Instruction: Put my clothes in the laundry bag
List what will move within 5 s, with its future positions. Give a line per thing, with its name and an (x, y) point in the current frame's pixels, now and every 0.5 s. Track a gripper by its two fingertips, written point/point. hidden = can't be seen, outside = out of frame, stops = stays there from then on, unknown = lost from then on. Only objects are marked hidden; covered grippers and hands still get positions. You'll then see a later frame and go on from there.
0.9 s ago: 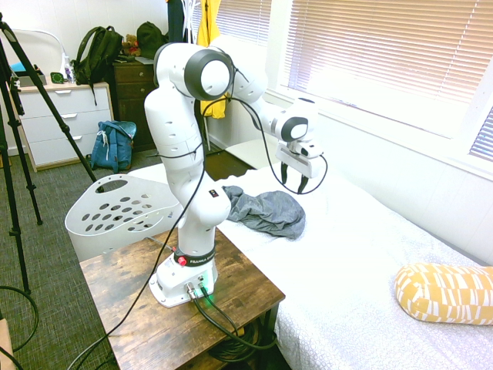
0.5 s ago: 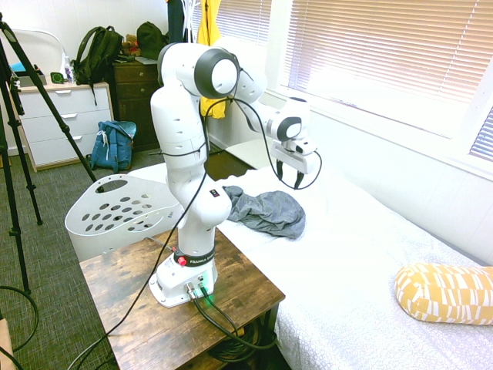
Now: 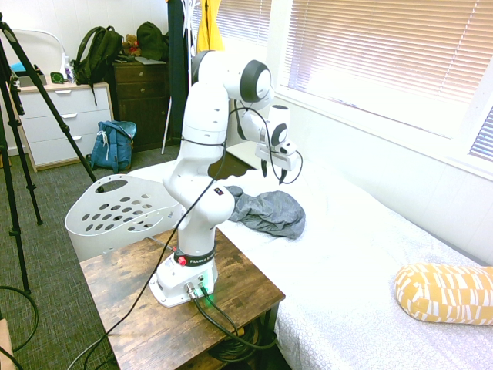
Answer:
grey garment: (266, 213) (266, 213) (265, 215) (265, 215) (265, 216) (266, 215) (266, 214) (240, 198) (197, 173) (153, 148) (118, 155)
gripper: (280, 183)/(266, 177) (267, 207)/(255, 201) (257, 227)/(243, 222) (255, 228)/(242, 224) (254, 229)/(244, 225) (252, 229)/(248, 227) (254, 223)/(253, 222) (255, 177)/(254, 176) (217, 110)/(216, 109) (154, 78)/(153, 78) (127, 96)/(126, 95)

